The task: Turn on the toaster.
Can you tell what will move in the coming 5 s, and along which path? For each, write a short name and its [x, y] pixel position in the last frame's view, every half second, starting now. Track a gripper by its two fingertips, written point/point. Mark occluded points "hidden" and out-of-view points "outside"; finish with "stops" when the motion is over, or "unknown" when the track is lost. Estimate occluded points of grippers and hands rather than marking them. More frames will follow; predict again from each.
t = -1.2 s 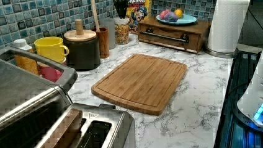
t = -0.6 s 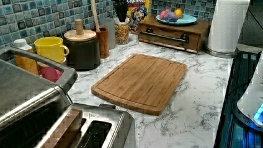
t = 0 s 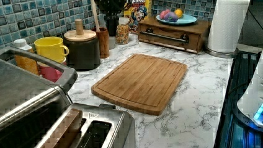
brown wooden toast slice: [64, 131] [64, 131] [64, 131] [64, 131] [64, 131] [64, 131] [64, 131] [64, 131] [64, 133] [65, 137] [65, 142]
black robot gripper: [112, 36]/[113, 34] [121, 57]/[122, 55] [127, 62]/[128, 60] [125, 62]/[126, 60] [117, 68]/[118, 66] [117, 83]/[118, 81] [116, 96]/[117, 94] [110, 99]/[111, 96] [110, 107]/[111, 105] [107, 116]/[108, 114] [104, 126]/[106, 123]

